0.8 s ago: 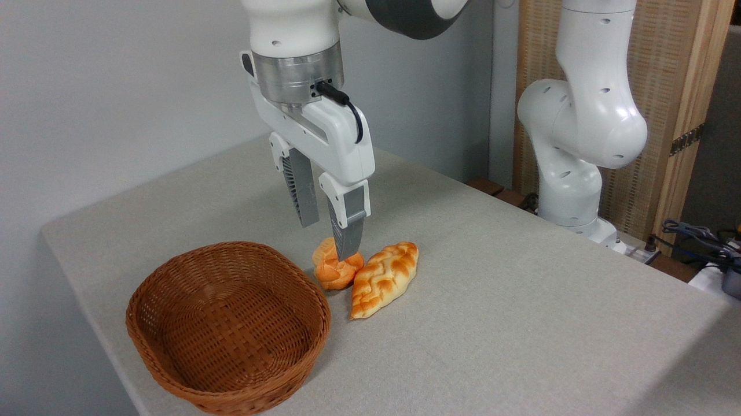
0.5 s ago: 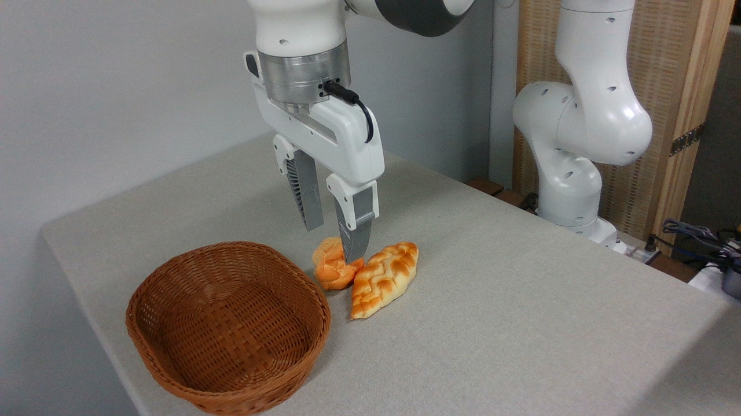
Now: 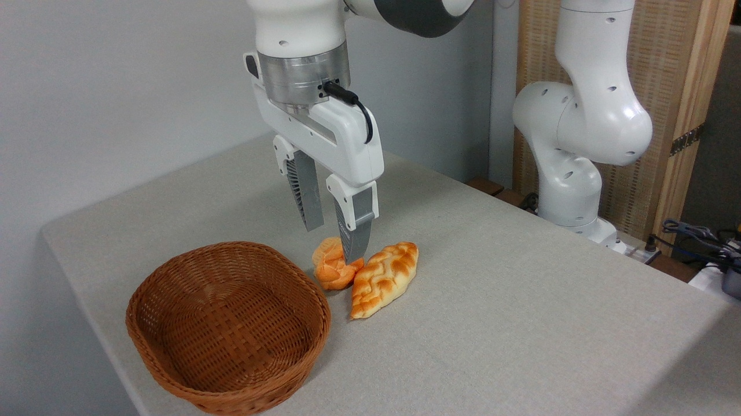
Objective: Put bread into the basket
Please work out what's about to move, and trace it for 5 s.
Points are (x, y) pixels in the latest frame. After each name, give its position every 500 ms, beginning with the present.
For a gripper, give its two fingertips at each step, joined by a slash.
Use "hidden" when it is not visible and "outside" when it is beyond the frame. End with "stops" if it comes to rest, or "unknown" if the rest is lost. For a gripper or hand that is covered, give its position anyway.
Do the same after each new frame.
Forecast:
round knotted bread roll: (338, 263) (338, 263) (338, 263) (338, 263) (338, 263) (338, 263) (336, 262) (326, 247) (280, 250) (244, 278) (227, 310)
robot gripper: (314, 228)/(354, 260) (313, 232)/(349, 266) (308, 238)/(340, 268) (320, 246)/(347, 271) (324, 247)/(348, 270) (328, 253)/(345, 267) (328, 251)/(342, 261) (319, 235)/(331, 245) (274, 234)/(288, 248) (244, 245)/(264, 265) (239, 253)/(266, 280)

